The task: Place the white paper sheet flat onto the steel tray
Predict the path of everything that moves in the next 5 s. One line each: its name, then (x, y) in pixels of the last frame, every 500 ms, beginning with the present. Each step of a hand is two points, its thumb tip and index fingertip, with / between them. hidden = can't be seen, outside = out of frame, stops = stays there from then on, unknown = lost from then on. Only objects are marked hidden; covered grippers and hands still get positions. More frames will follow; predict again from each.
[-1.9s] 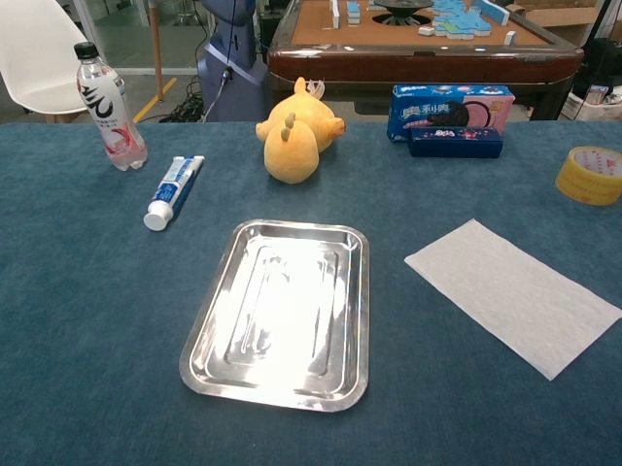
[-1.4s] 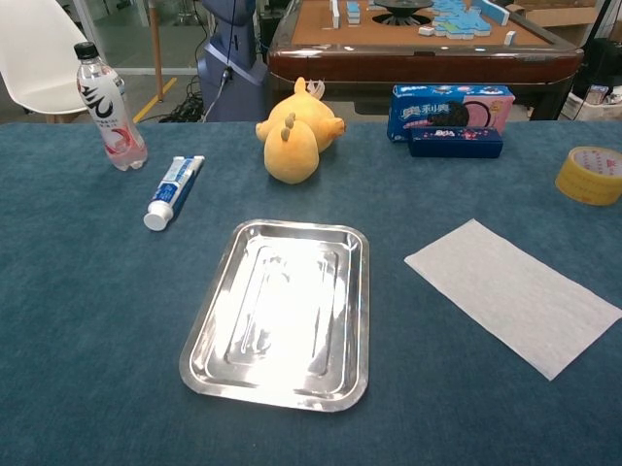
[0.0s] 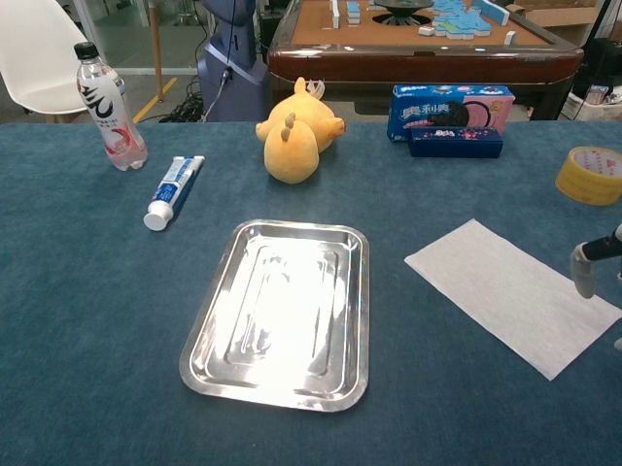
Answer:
white paper sheet: (513, 292) (513, 292) (513, 292) (513, 292) (510, 287) (504, 277) (500, 270) (491, 257) (472, 228) (436, 194) (381, 188)
five-fingered robot hand: (616, 345)/(587, 296) (587, 361)/(556, 315) (581, 369)/(550, 324) (572, 371)/(542, 325) (558, 360)/(536, 320) (540, 331)/(532, 309) (530, 302)/(526, 295) (516, 265)/(511, 257) (475, 212)/(472, 203) (425, 173)/(422, 164) (365, 170)/(361, 162)

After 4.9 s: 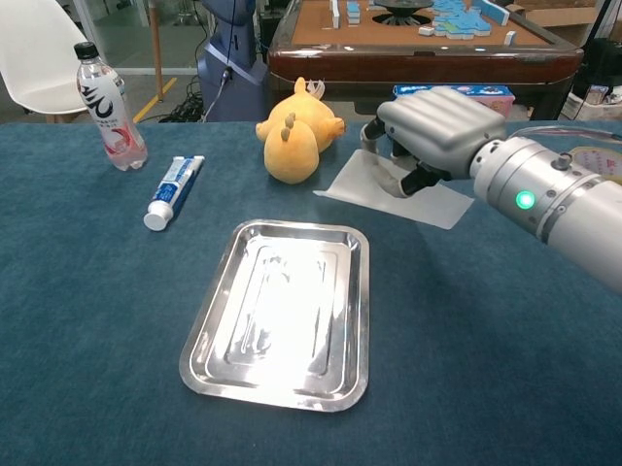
white paper sheet: (390, 188) (344, 188) (325, 200) (312, 220) (302, 243) (294, 261) (285, 278) (275, 301) stops
five-fingered robot hand: (374, 171)/(370, 162) (329, 169)/(324, 161) (310, 179)/(305, 171) (299, 199)/(296, 191) (292, 222)/(291, 213) (281, 238)/(281, 228) (267, 251)/(267, 242) (256, 297)/(243, 236) (282, 261)/(276, 230) (305, 217)/(301, 236) (311, 221)/(308, 245)

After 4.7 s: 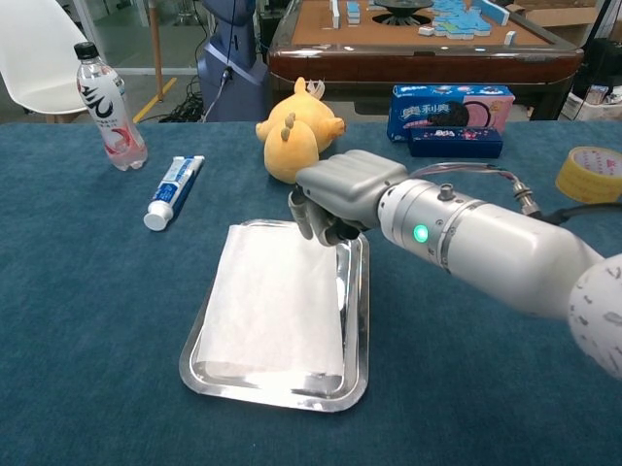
white paper sheet: (275, 301) (275, 301) (275, 301) (275, 302) (275, 304) (275, 305) (273, 306) (271, 307) (272, 307) (274, 308) (283, 311)
five-fingered robot hand: (311, 214)/(308, 238) (311, 227)/(309, 249) (312, 239)/(310, 260) (318, 250)/(317, 270) (323, 259)/(322, 279) (325, 263)/(324, 283) (324, 261)/(322, 281) (310, 251)/(308, 271) (294, 255)/(292, 275) (288, 268)/(285, 287) (297, 270)/(294, 289)

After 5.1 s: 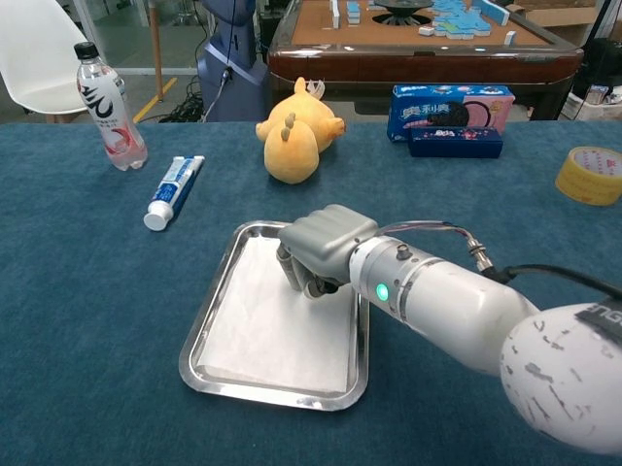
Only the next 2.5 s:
five-fingered robot hand: (299, 271)/(296, 289) (302, 255)/(298, 275) (350, 249)/(341, 237) (437, 241)/(417, 201) (602, 220)/(577, 171) outside

